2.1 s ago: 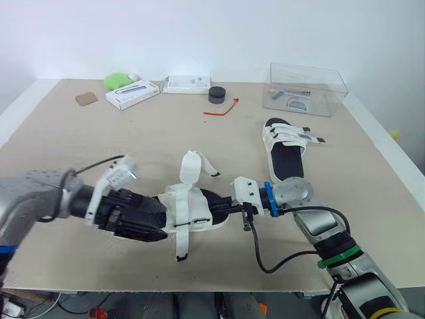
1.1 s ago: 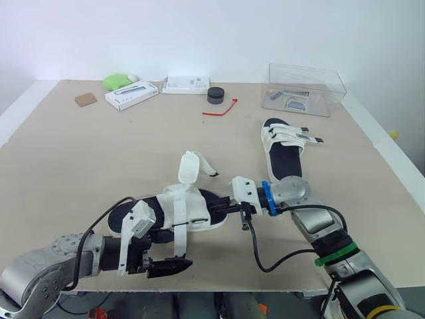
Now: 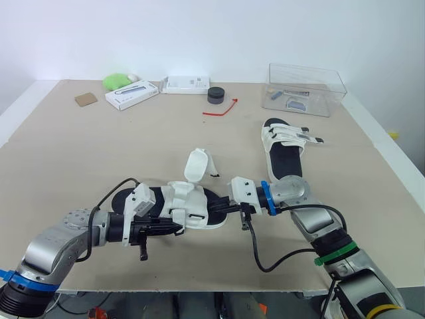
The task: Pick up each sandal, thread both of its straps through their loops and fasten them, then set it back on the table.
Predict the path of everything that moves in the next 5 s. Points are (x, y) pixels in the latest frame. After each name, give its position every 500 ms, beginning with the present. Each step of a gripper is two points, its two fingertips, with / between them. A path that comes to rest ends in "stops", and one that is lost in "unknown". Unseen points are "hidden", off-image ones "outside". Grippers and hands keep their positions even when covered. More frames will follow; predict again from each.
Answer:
left gripper: (183, 227)/(181, 225) (179, 255)/(178, 253) (181, 282)/(180, 280) (173, 274)/(171, 228) (155, 273)/(174, 236) (163, 278)/(185, 244) (178, 263)/(198, 236) (193, 247)/(202, 236) (194, 218)/(195, 217) (186, 185)/(185, 186) (182, 175)/(181, 177)

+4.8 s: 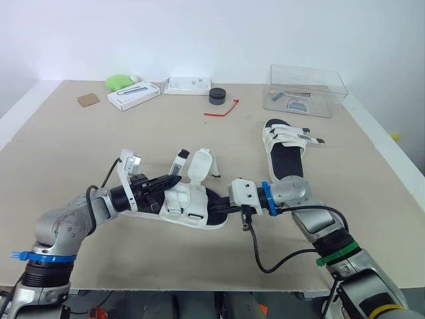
left gripper: (181, 177)/(180, 179) (184, 172)/(183, 174) (190, 167)/(189, 169) (192, 174)/(190, 176) (186, 169)/(179, 167) (193, 168)/(190, 166) (190, 172)/(189, 170) (185, 174)/(184, 173) (179, 176)/(177, 176) (175, 171)/(174, 171) (178, 157)/(177, 158)

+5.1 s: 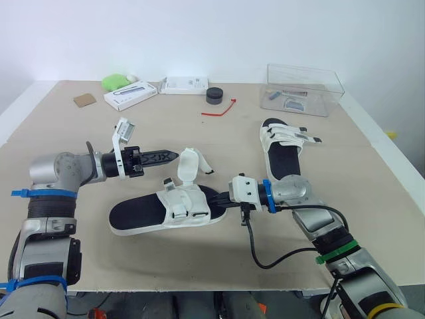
left gripper: (179, 155)/(177, 156) (199, 169)/(197, 170) (208, 161)/(204, 164) (216, 153)/(211, 158) (218, 146)/(214, 151) (216, 141)/(214, 143) (211, 154)/(210, 153) (208, 175)/(209, 173) (194, 190)/(197, 176) (181, 205)/(185, 179) (179, 222)/(179, 192)

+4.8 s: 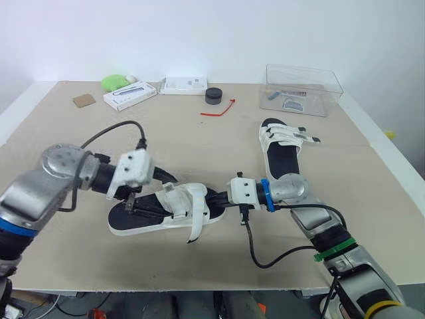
white sandal with black insole: (168, 209) (168, 209) (168, 209) (168, 206) (169, 204) (169, 203) (169, 202) (170, 203) (171, 200) stops
left gripper: (173, 215)/(177, 181) (188, 234)/(182, 207) (201, 246)/(188, 223) (204, 245)/(191, 222) (206, 237)/(200, 227) (202, 211)/(200, 211) (198, 183)/(196, 184) (204, 197)/(202, 197) (203, 184)/(201, 186) (204, 192)/(202, 193) (205, 193)/(203, 194)

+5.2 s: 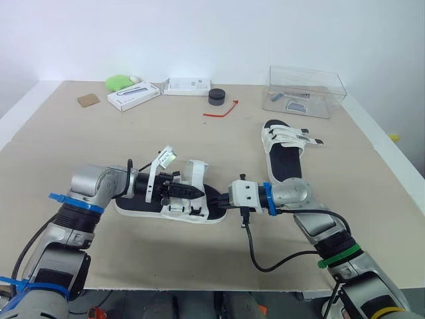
left gripper: (205, 194)/(203, 195) (207, 192)/(205, 193) (207, 191)/(205, 192) (207, 192)/(205, 193) (207, 196)/(205, 196) (207, 197)/(206, 197) (208, 195)/(206, 195) (207, 204)/(205, 203) (207, 211)/(206, 210) (207, 215)/(205, 211) (207, 215)/(203, 207)

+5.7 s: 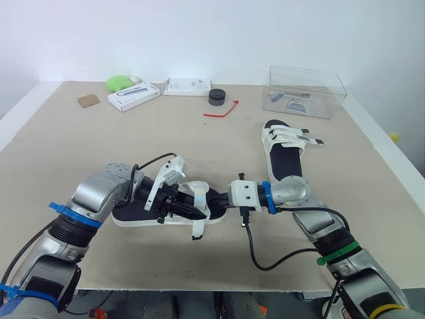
left gripper: (207, 217)/(201, 202) (176, 227)/(179, 197) (190, 236)/(187, 209) (204, 244)/(194, 221) (202, 251)/(193, 235) (190, 257)/(187, 252) (180, 246)/(186, 231) (174, 231)/(187, 204) (184, 216)/(191, 198) (193, 200)/(195, 192) (200, 188)/(199, 187)

